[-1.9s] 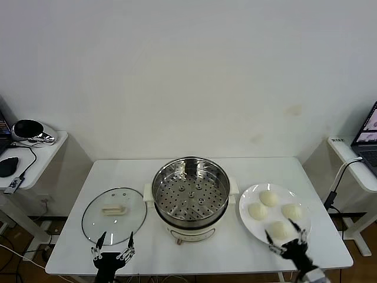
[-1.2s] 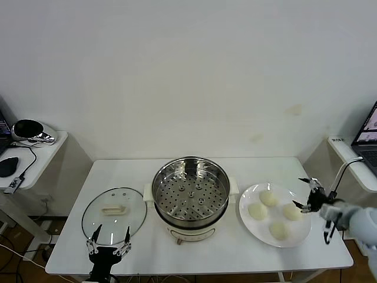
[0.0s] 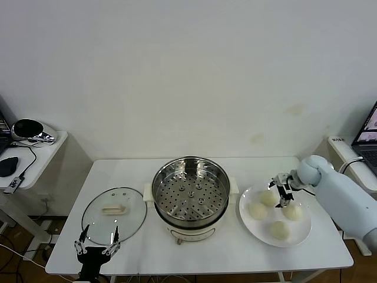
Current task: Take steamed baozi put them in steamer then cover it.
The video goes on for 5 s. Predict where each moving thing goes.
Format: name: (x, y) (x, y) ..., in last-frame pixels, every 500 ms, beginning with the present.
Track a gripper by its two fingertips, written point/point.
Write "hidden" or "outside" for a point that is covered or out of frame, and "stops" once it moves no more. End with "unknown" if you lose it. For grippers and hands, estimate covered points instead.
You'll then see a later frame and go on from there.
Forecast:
white baozi: (269, 198) (269, 198) (267, 197) (267, 174) (231, 152) (198, 163) (189, 173) (188, 174) stops
robot's left gripper: (89, 226)/(118, 227) (87, 225)/(115, 226) (86, 224)/(115, 226) (88, 223)/(116, 225) (85, 223)/(113, 224) (81, 222)/(110, 222) (81, 221)/(110, 221) (80, 221)/(109, 221) (81, 217)/(110, 218) (81, 213)/(111, 215) (77, 214)/(108, 215)
robot's right gripper: (271, 189)/(276, 207) (270, 191)/(274, 206) (271, 190)/(275, 203) (266, 162)/(271, 177) (218, 142)/(226, 157) (188, 163)/(201, 173) (183, 172)/(198, 177) (180, 170)/(200, 175) (205, 153)/(222, 168) (260, 173)/(271, 196) (275, 196)/(284, 218)

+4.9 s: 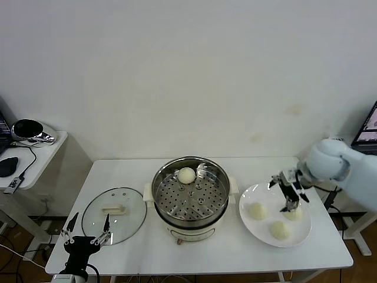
white baozi: (258, 211) (258, 211) (258, 211) (258, 211) (262, 206) (260, 185) (227, 165) (189, 173) (173, 187) (170, 190) (170, 190)
robot's left gripper: (78, 214)/(108, 215) (73, 215)/(103, 216) (70, 215)/(101, 215) (70, 215)/(101, 216) (69, 214)/(100, 215) (72, 210)/(102, 212) (70, 210)/(101, 210) (66, 210)/(97, 210) (67, 211)/(97, 210) (67, 210)/(97, 210) (70, 207)/(100, 208)
robot's right gripper: (274, 193)/(283, 216) (270, 199)/(278, 220) (258, 200)/(265, 220) (256, 204)/(261, 220) (261, 203)/(266, 216) (265, 169)/(269, 184) (217, 155)/(220, 171) (185, 170)/(187, 186) (173, 183)/(174, 198) (172, 176)/(174, 197) (213, 166)/(219, 188)

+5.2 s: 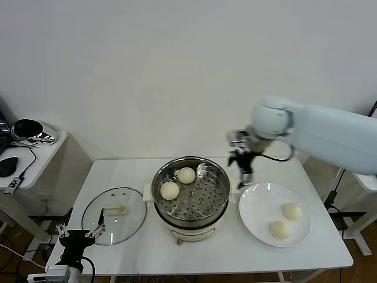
white baozi: (280, 230) (280, 230) (280, 230) (279, 229) (279, 229) (282, 219) (266, 173) (214, 162) (187, 192) (191, 204) (192, 206)
robot's left gripper: (73, 208)/(103, 209) (75, 212)/(105, 213) (71, 213)/(101, 214) (67, 214)/(98, 215) (66, 214)/(97, 214) (67, 213)/(98, 213) (69, 211)/(99, 212) (64, 212)/(95, 212) (59, 213)/(91, 212) stops
robot's right gripper: (239, 169)/(247, 192) (278, 197)/(288, 220) (286, 215)/(296, 238) (281, 218)/(289, 240) (279, 222)/(285, 238) (282, 211)/(288, 226) (264, 165)/(269, 181) (211, 156)/(220, 171) (183, 188)/(198, 198) (185, 201)/(202, 207) (185, 189)/(208, 198)

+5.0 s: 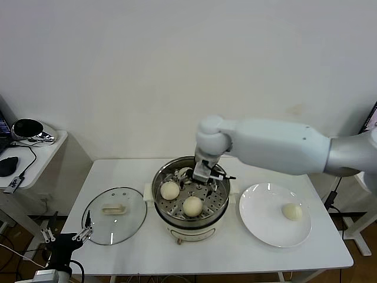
white baozi: (292, 212) (292, 212) (292, 212) (292, 212) (292, 212) (283, 198) (274, 185) (265, 171) (218, 166) (202, 180) (205, 184)
robot's left gripper: (58, 212)/(89, 211) (62, 209)/(93, 209) (68, 210)/(98, 211) (64, 212)/(95, 213) (61, 213)/(92, 214) (56, 214)/(87, 213) (56, 213)/(87, 213) (70, 214)/(99, 214) (79, 215)/(107, 216) stops
robot's right gripper: (185, 189)/(208, 198) (225, 161)/(239, 181) (276, 177)/(284, 199) (299, 197)/(305, 219) (296, 202)/(301, 222) (293, 204)/(297, 221) (295, 200)/(298, 214) (271, 168)/(273, 184) (225, 159)/(227, 175) (206, 172)/(207, 188) (208, 178)/(210, 193)

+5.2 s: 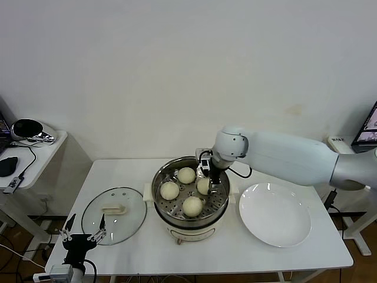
glass lid with cream handle: (114, 216) (114, 216) (114, 216) (114, 216) (114, 216) (114, 216) (114, 216) (114, 216) (108, 214) (91, 203) (114, 188)
robot's left gripper: (76, 215)/(104, 215) (76, 213)/(104, 213) (78, 214)/(106, 214) (82, 217)/(110, 218) (84, 205)/(108, 215) (103, 199)/(111, 214) (111, 194)/(114, 208) (114, 191)/(115, 202) (113, 196)/(113, 198) (97, 186)/(98, 188) (97, 164)/(98, 166)
robot's right gripper: (208, 178)/(210, 194) (212, 167)/(213, 189) (219, 151)/(211, 173) (251, 151)/(230, 165) (314, 196)/(288, 200) (344, 215)/(315, 214) (353, 223)/(323, 221) (351, 226)/(322, 223) (349, 227)/(320, 225) (340, 223)/(311, 222) (327, 219)/(299, 220)

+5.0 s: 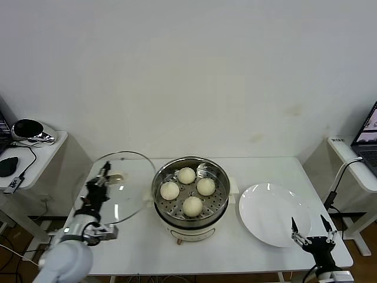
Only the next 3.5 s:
glass lid with cream handle: (114, 188) (156, 182) (184, 181) (190, 186) stops
robot's left gripper: (97, 164)/(98, 166) (145, 161)/(146, 163) (178, 158)/(178, 160) (190, 162)/(190, 164) (191, 165)/(191, 166) (191, 164)/(192, 168) (186, 166)/(189, 180) (148, 174)/(169, 189)
robot's right gripper: (327, 219)/(299, 220) (319, 216)/(292, 218) (316, 218)/(289, 220) (316, 219)/(289, 221) (314, 220)/(288, 222) (314, 220)/(287, 222) (313, 221)/(287, 223) (309, 224)/(283, 226)

